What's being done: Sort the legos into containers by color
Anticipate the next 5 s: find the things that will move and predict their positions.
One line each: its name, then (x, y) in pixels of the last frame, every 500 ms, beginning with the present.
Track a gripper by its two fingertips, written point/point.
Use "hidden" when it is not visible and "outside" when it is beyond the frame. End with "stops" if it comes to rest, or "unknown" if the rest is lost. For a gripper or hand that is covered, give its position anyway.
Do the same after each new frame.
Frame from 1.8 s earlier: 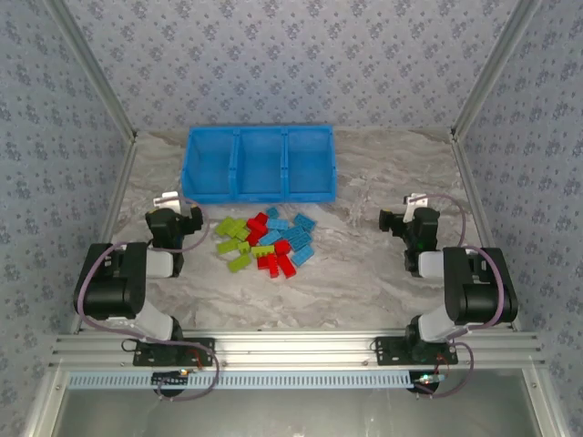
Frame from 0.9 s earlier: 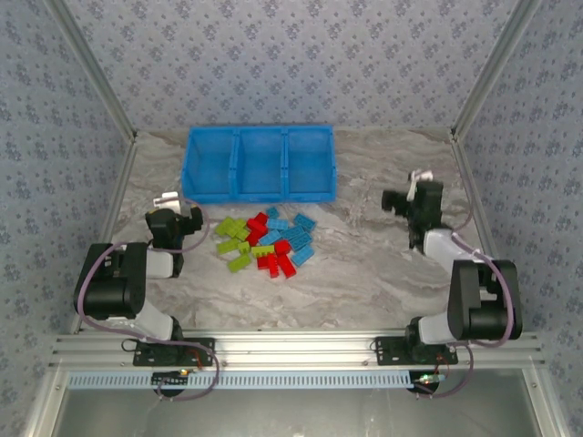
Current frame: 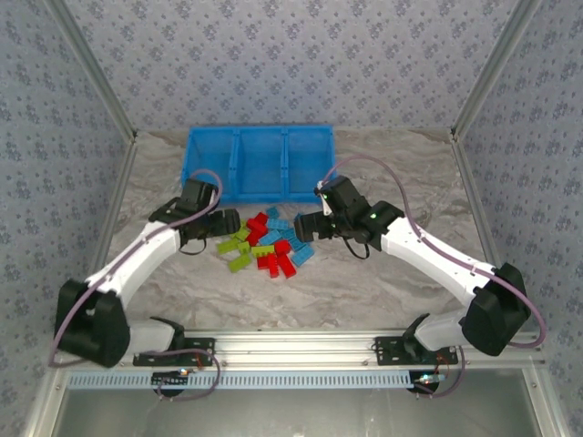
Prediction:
long green lego brick: hidden (223, 227) (224, 227) (219, 233) (216, 237) (216, 237) (215, 236) (213, 230) hidden hidden (214, 178)
robot's left gripper: (206, 227)/(233, 221) (203, 223)/(219, 218) (212, 225)/(224, 221) (202, 238)/(210, 235) (202, 234)/(219, 228) (205, 236)/(225, 233) (207, 239)/(222, 237) (209, 236)/(217, 235) (203, 173)/(210, 170) (203, 164)/(216, 160) (238, 178)/(258, 185)
robot's right gripper: (301, 228)/(333, 221) (304, 233)/(335, 226) (304, 232)/(336, 226) (305, 231)/(338, 225) (306, 231)/(338, 225) (306, 231)/(338, 225) (307, 232)/(339, 226) (291, 233)/(324, 224) (275, 228)/(307, 215) (285, 222)/(318, 213) (309, 224)/(337, 221)

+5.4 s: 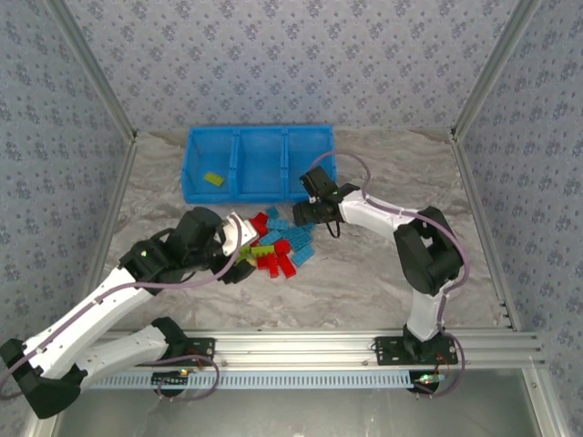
long blue lego brick: (304, 222) (305, 223) hidden hidden hidden hidden (300, 177) stops
robot's left gripper: (234, 235)/(252, 261) (236, 238)/(255, 269) (236, 239)/(255, 270) (234, 236)/(253, 268) (226, 226)/(251, 253) (220, 224)/(249, 245) (202, 245)/(226, 237) (230, 253)/(249, 245) (233, 250)/(247, 244) (234, 248)/(243, 245) (196, 183)/(204, 178)
robot's right gripper: (301, 216)/(324, 212) (297, 221)/(315, 218) (304, 225)/(315, 223) (312, 203)/(320, 202) (308, 176)/(317, 175) (302, 175)/(318, 173) (283, 217)/(304, 207) (284, 240)/(310, 228) (289, 242)/(314, 230) (289, 241)/(315, 229) (290, 234)/(317, 224)

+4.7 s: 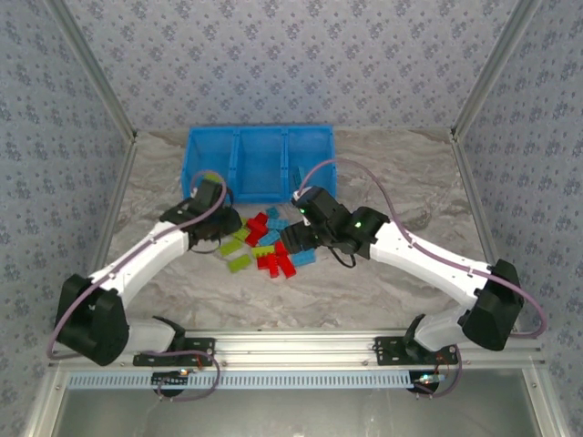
long blue lego brick: (303, 258) (303, 258) (303, 258) (303, 258) (301, 259) (300, 259) hidden hidden hidden (306, 187) (306, 187)
robot's left gripper: (226, 226)/(235, 222) (193, 168)/(200, 163) (194, 165)/(208, 156) (223, 191)/(242, 195) (230, 245)/(250, 272) (233, 240)/(253, 269) (234, 242)/(253, 272) (234, 241)/(253, 271) (226, 237)/(250, 264) (222, 229)/(253, 234) (263, 274)/(282, 269)
robot's right gripper: (289, 236)/(315, 225) (292, 234)/(319, 224) (305, 238)/(333, 229) (302, 255)/(330, 246) (292, 256)/(315, 249) (289, 258)/(309, 253) (300, 256)/(318, 252) (315, 188)/(333, 188) (301, 169)/(323, 169) (302, 166)/(328, 165) (315, 233)/(344, 224)

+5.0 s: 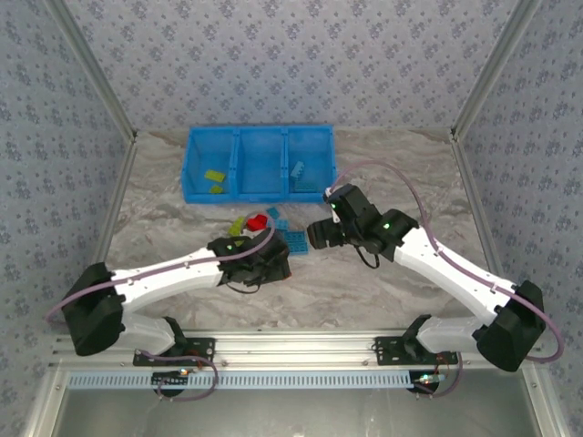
small red lego brick: hidden hidden hidden (240, 273) (237, 276) hidden (237, 276) hidden hidden hidden (250, 171)
long red lego brick: hidden hidden hidden (265, 269) (272, 280) stops
robot's left gripper: (263, 274)/(282, 269) (260, 275)/(274, 268) (265, 274)/(269, 272) (260, 242)/(263, 241) (248, 208)/(264, 202) (218, 285)/(244, 275) (228, 282)/(245, 272) (232, 262)/(240, 258) (239, 167)/(247, 163) (243, 166)/(257, 159) (247, 187)/(270, 192)
robot's right gripper: (315, 232)/(343, 224) (323, 236)/(353, 228) (323, 237)/(352, 229) (322, 236)/(352, 228) (320, 237)/(350, 230) (317, 241)/(347, 233) (317, 242)/(347, 234) (297, 263)/(324, 248) (292, 248)/(320, 234) (303, 238)/(334, 230) (300, 251)/(331, 243)

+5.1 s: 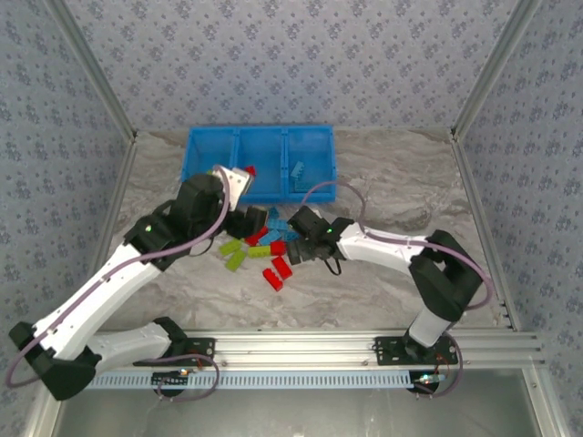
long blue lego brick: hidden (300, 253) hidden hidden hidden hidden (311, 171) stops
long red lego brick: (272, 280) (272, 280) (272, 280) (272, 280) (272, 280) (272, 280) (272, 280) hidden hidden hidden (272, 172)
robot's left gripper: (238, 199)/(262, 210) (218, 230)/(243, 255) (221, 230)/(245, 257) (223, 226)/(252, 244) (217, 233)/(249, 238) (247, 262)/(274, 258) (264, 284)/(283, 274) (261, 283)/(264, 281) (244, 194)/(248, 192) (251, 163)/(259, 160) (247, 170)/(260, 165)
robot's right gripper: (296, 252)/(326, 244) (290, 251)/(312, 243) (306, 245)/(310, 244) (313, 173)/(319, 172) (302, 171)/(316, 169) (310, 185)/(334, 179) (316, 245)/(345, 232) (318, 243)/(348, 231) (307, 240)/(336, 230) (310, 241)/(339, 232) (312, 241)/(342, 233)

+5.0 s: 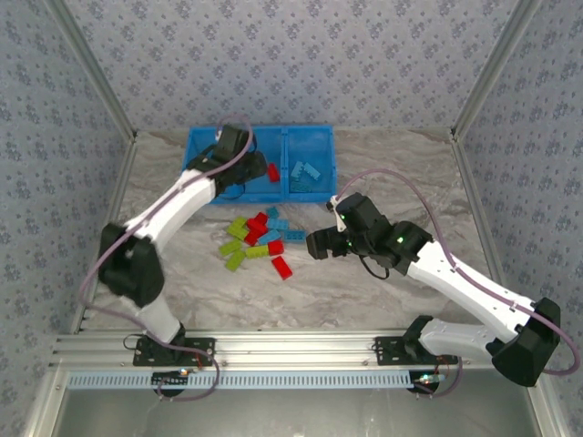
long green lego brick: (235, 260) (235, 260) hidden hidden hidden hidden (212, 182) stops
robot's left gripper: (248, 169)/(260, 164) (225, 253)/(241, 252) (225, 266)/(244, 268) (230, 266)/(240, 267) (220, 227)/(229, 226) (201, 176)/(213, 173) (202, 174)/(217, 170) (203, 212)/(226, 221) (209, 239)/(236, 261) (203, 229)/(233, 247) (198, 229)/(230, 239)
robot's right gripper: (312, 241)/(342, 233) (308, 245)/(337, 236) (307, 246)/(337, 236) (308, 245)/(337, 236) (301, 245)/(330, 235) (302, 243)/(331, 232) (298, 245)/(328, 234) (279, 273)/(304, 255) (278, 272)/(286, 266) (268, 229)/(276, 225) (258, 178)/(267, 174)

